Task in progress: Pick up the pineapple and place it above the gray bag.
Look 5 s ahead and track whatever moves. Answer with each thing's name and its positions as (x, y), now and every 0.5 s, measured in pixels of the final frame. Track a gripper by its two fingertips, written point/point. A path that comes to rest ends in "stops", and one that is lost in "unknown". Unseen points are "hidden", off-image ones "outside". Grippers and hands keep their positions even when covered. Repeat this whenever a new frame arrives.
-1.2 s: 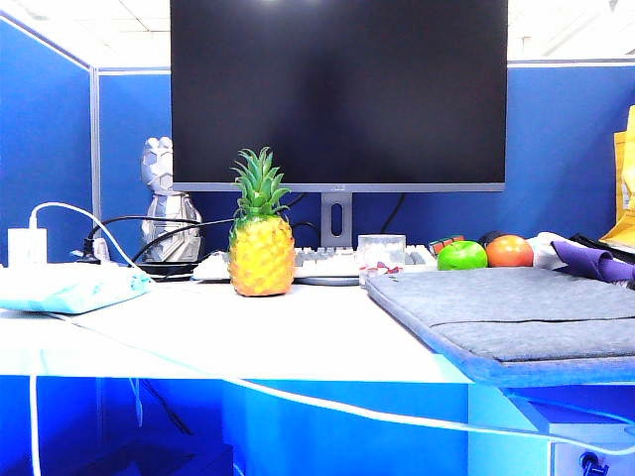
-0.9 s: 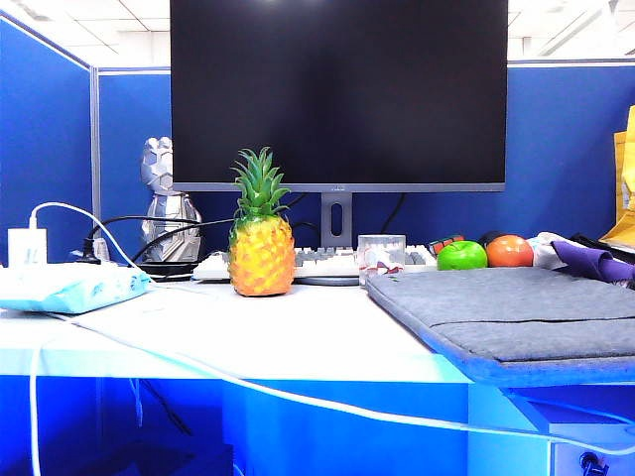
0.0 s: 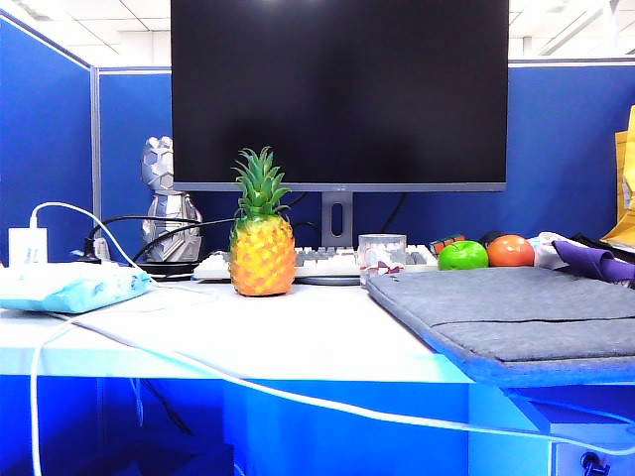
pineapple: (262, 234) (262, 234) (262, 234) (262, 234) (264, 234) (297, 222) (374, 174) (453, 173) (480, 217) (486, 217) (489, 217)
robot's left gripper: outside (147, 4)/outside (199, 96)/(243, 82) (220, 152)/(260, 138) (233, 185)/(272, 175) (277, 190)/(286, 187) (358, 93)/(361, 89) (468, 88)/(473, 84) (483, 154)/(488, 152) (474, 165)/(498, 158) (461, 185)/(500, 161)

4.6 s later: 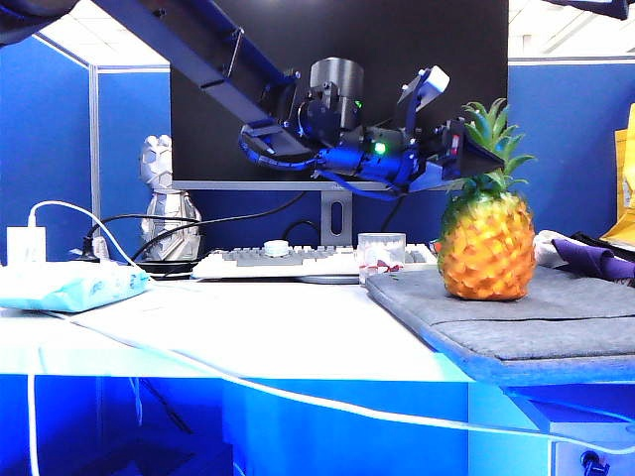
pineapple: (487, 217) (489, 217) (491, 217) (472, 217) stops
robot's left gripper: (466, 176)/(504, 165) (463, 180)/(501, 154) (473, 173)/(506, 138) (404, 202)/(439, 179) (413, 158)/(445, 128) (277, 21)/outside outside outside outside outside outside

